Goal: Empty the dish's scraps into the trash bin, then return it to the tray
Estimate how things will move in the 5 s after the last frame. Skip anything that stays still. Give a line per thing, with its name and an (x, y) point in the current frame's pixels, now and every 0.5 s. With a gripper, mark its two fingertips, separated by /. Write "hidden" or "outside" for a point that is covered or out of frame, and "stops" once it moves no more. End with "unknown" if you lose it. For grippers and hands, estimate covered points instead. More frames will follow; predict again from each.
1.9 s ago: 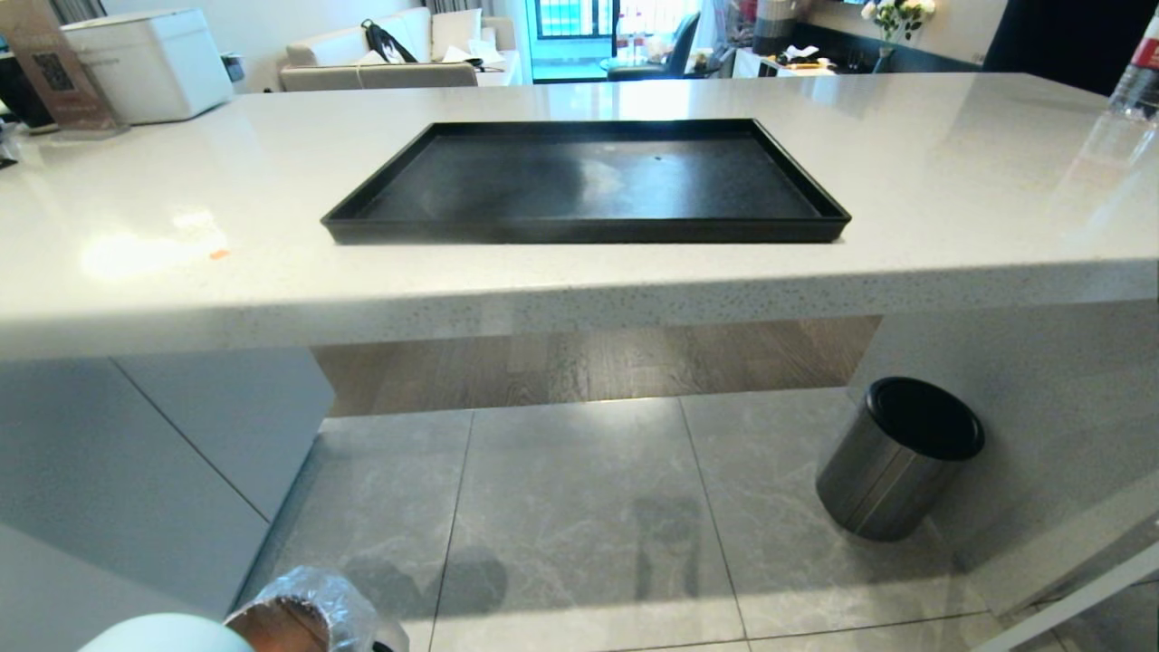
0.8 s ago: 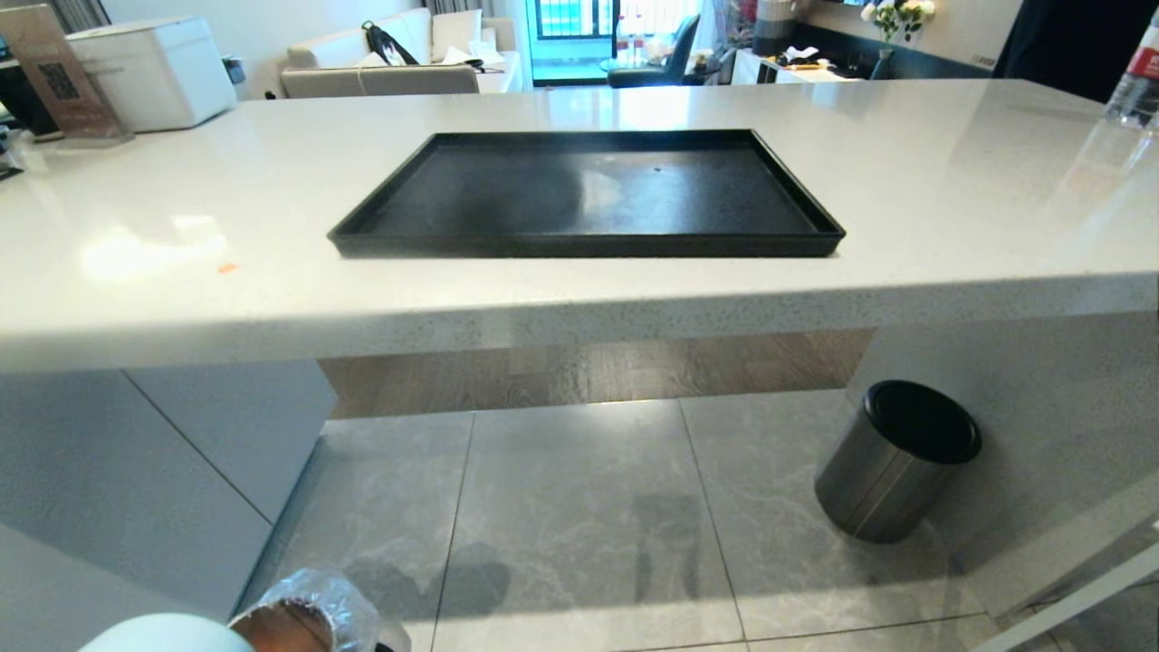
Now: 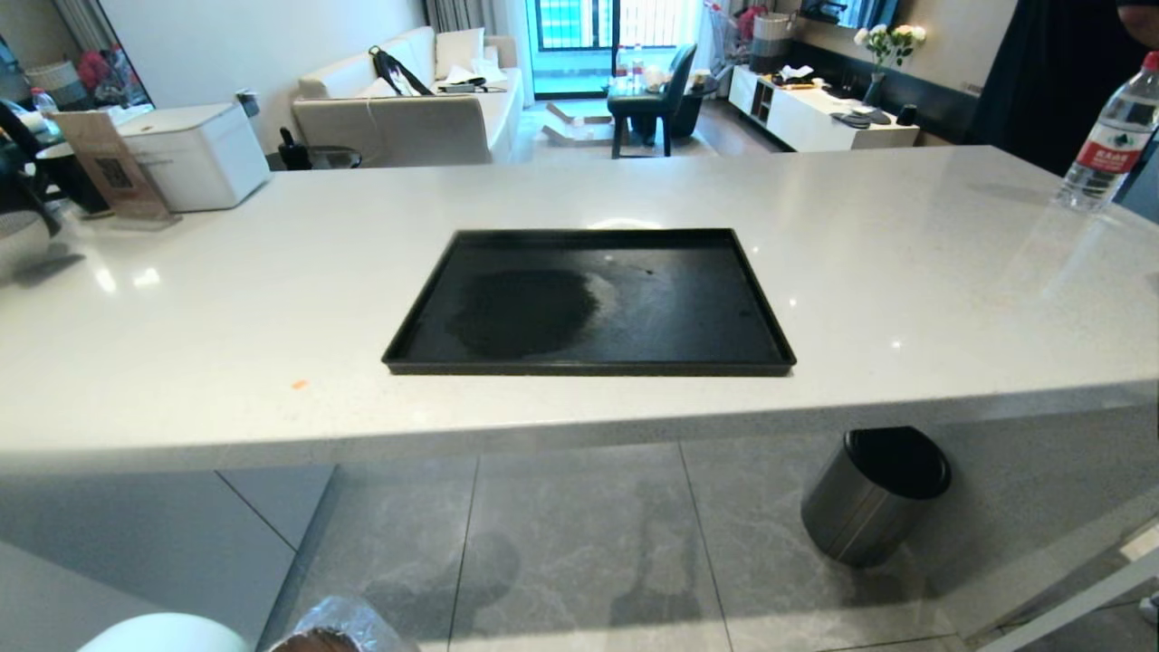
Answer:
light blue bowl: (165, 641) (165, 641) (165, 641) (165, 641) (165, 641) (165, 641) (165, 641) (165, 641) (164, 642) (147, 643) (164, 604)
robot's left gripper: outside outside outside outside outside outside outside outside outside outside (52, 628)/(56, 630)

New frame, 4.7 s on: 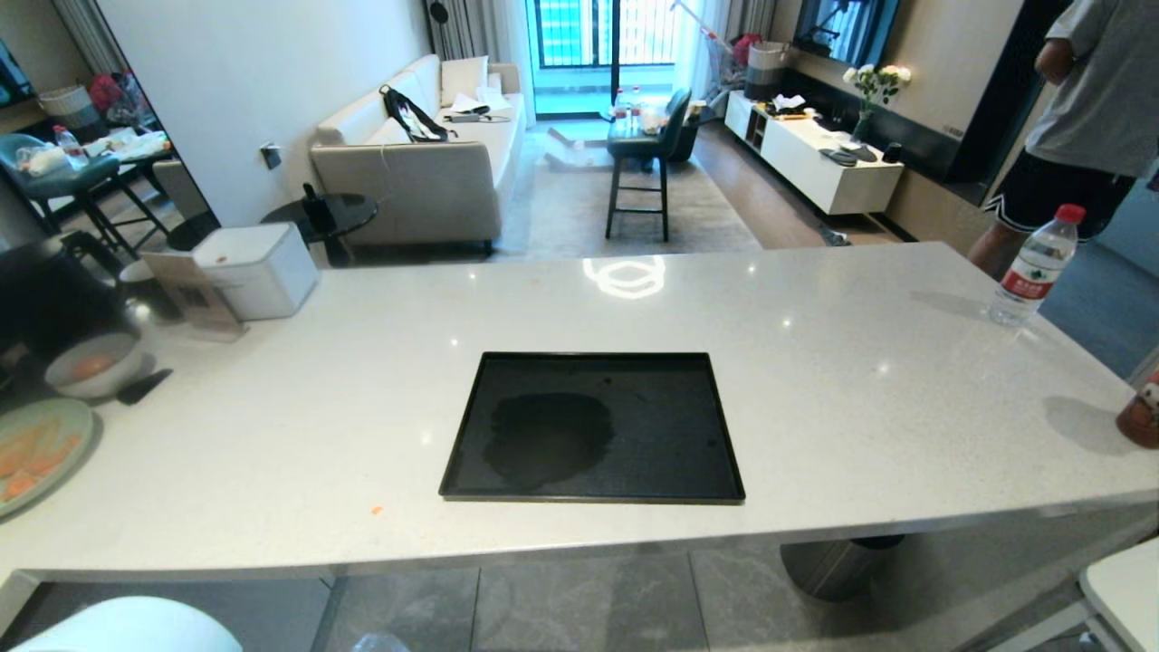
light blue bowl: (130, 634) (194, 577) (284, 493) (411, 388) (529, 369) (545, 357) (561, 345) (533, 372) (520, 391) (534, 407) (554, 418)
robot's left gripper: outside (79, 565)/(84, 567) (233, 449)/(237, 451) (380, 349)/(383, 350) (497, 337)/(499, 339) (556, 318)/(558, 320) (543, 317)/(545, 318) (487, 361)/(489, 362) (471, 380)/(474, 380) (498, 393)/(500, 394) (515, 403)/(517, 403)

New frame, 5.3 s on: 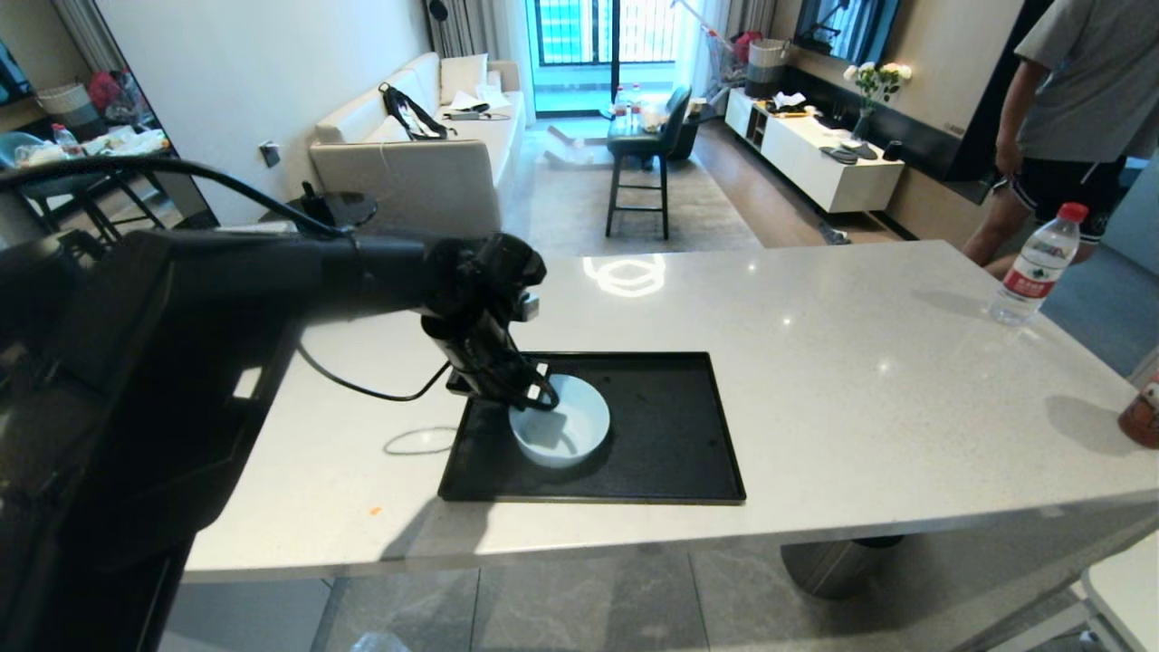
robot's left gripper: (521, 407)/(524, 407) (543, 401)/(545, 401) (547, 407)/(549, 407) (548, 411)/(550, 411) (529, 409)/(569, 414) (515, 390)/(576, 396) (507, 362)/(577, 367) (507, 349)/(564, 354) (506, 339)/(509, 339) (406, 330)/(408, 330) (241, 376)/(244, 376)

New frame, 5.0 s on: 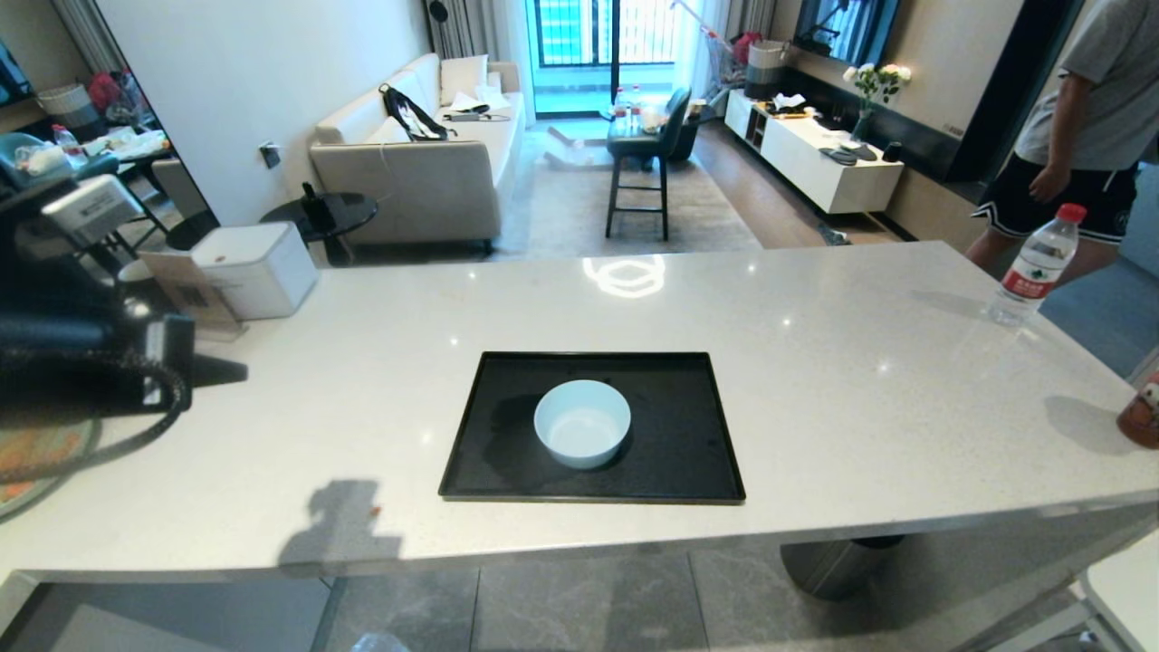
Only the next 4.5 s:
robot's left gripper: (241, 376)/(244, 376) (194, 424)/(197, 424) (212, 523)/(215, 524) outside outside outside outside outside outside outside

